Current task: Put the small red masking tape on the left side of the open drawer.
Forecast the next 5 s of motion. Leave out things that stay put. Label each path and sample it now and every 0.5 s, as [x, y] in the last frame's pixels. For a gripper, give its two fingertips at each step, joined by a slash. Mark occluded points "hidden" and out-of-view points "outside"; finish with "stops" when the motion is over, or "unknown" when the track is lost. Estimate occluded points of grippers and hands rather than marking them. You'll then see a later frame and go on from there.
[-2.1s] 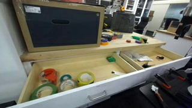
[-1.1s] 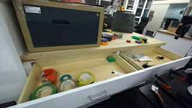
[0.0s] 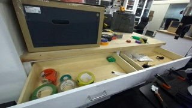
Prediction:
gripper: [181, 37]/[176, 39] [181, 37]/[176, 39] [181, 37]/[176, 39] [172, 31]/[167, 32] [161, 25]/[155, 26] [153, 26]/[147, 27] [146, 26]/[140, 27] [143, 27]/[137, 28] [142, 27]/[137, 28] [140, 32]/[134, 32] [140, 35]/[134, 36]

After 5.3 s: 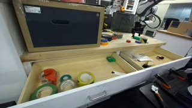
small red tape roll: [128, 41] [128, 41] [128, 41] [128, 41] [128, 41] [128, 41] [128, 41] [128, 41] [128, 40] [124, 38] [120, 38]
gripper: [139, 36]/[134, 37] [136, 36]/[131, 37] [132, 38]/[127, 39] [132, 37]/[127, 38] [132, 38]/[127, 39] [129, 39]/[125, 39] [132, 39]/[127, 40] [131, 41]/[127, 42] [130, 40]/[127, 41] [125, 37]/[123, 38] [120, 37]/[119, 38]

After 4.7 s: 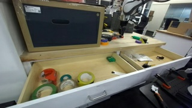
small red tape roll: [121, 37] [119, 38] [116, 41] [113, 43] [115, 51] [116, 57] [115, 58] [114, 59] [111, 63] [104, 72] [99, 75]
gripper: [122, 36]/[120, 37] [119, 38]/[119, 39] [116, 41]/[117, 42] [112, 42]/[113, 45] [115, 49]/[116, 53] [116, 56]/[117, 60] [114, 57]/[116, 62] [114, 56]/[115, 61] [112, 61]/[113, 65] [104, 70]/[104, 75] [97, 72]/[97, 77]

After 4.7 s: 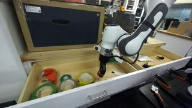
small red tape roll: [100, 74] [97, 76] [99, 76] [99, 77] stops
gripper: [100, 72]/[101, 76] [96, 73]/[97, 78] [98, 74]/[98, 79] [99, 75]/[100, 80] [98, 73]/[100, 81] [97, 68]/[99, 76] [109, 62]/[110, 67] [119, 55]/[118, 60] [127, 46]/[125, 50] [132, 39]/[129, 42] [136, 34]/[131, 37]

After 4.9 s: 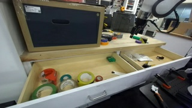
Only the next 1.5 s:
gripper: [135, 35]/[131, 38] [134, 34]/[129, 34] [132, 28]/[127, 26] [139, 20]/[134, 16]

